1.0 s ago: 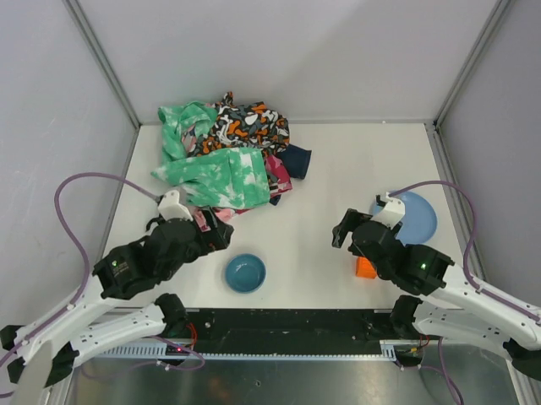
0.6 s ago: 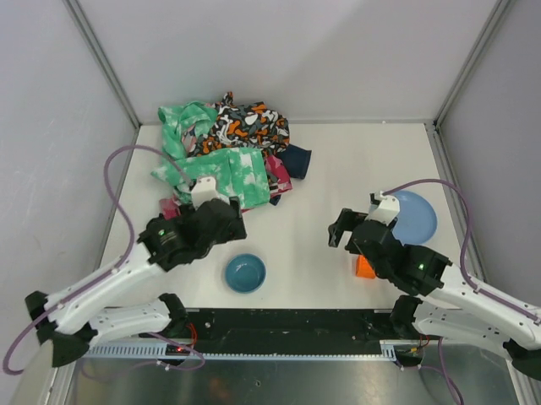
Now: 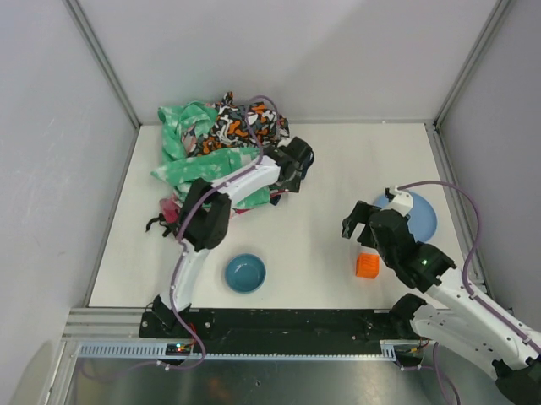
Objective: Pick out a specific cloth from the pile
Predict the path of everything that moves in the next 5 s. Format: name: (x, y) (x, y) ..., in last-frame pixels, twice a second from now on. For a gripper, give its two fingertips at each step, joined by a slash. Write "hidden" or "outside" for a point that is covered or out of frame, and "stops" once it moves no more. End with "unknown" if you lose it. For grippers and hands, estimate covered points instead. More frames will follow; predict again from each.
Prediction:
navy blue cloth: (283, 165) (254, 157) (226, 149) (225, 152) (223, 152) (223, 152) (225, 151) (245, 130) (304, 103) (359, 129) (356, 148)
green and white cloth: (211, 162) (181, 156) (150, 149) (145, 149) (145, 149) (145, 149) (145, 149) (143, 149) (142, 150) (143, 151) (148, 153)
orange and black camouflage cloth: (243, 128) (219, 121) (194, 114) (191, 113) (191, 113) (191, 113) (191, 113) (199, 114) (213, 117) (220, 123) (215, 131)
pink patterned cloth: (232, 191) (205, 182) (177, 174) (173, 173) (173, 173) (173, 173) (173, 173) (175, 174) (180, 175) (183, 177) (188, 183)
left gripper: (308, 169)/(297, 190) (262, 158)/(251, 173) (215, 147)/(204, 156) (205, 146)/(193, 154) (201, 146)/(189, 154) (200, 146)/(188, 154) (200, 146)/(187, 154) (197, 146)/(184, 155) (192, 146)/(180, 155) (195, 141)/(182, 150) (204, 129)/(189, 140)
right gripper: (345, 236)/(362, 242) (324, 219)/(341, 223) (302, 201)/(321, 204) (256, 164)/(276, 168) (238, 160)/(257, 170) (215, 165)/(229, 180) (226, 175)/(230, 179) (268, 145)/(272, 149) (377, 81)/(380, 86) (452, 61)/(455, 67) (403, 76)/(407, 84)

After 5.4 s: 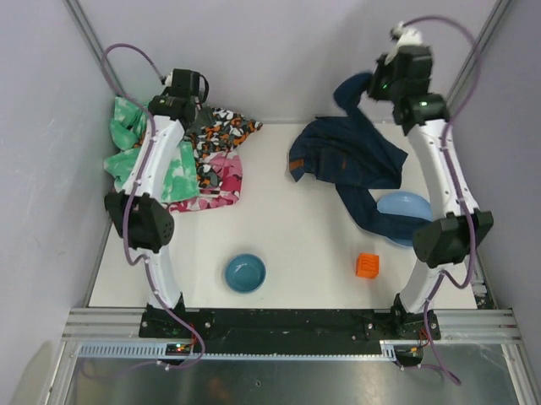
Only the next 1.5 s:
left gripper: (211, 121)/(194, 133) (221, 167)/(221, 191) (216, 212)/(232, 243) (198, 226)/(227, 251)
right gripper: (368, 87)/(373, 95) (367, 162)/(379, 169) (367, 225)/(384, 233) (382, 241)/(401, 253)

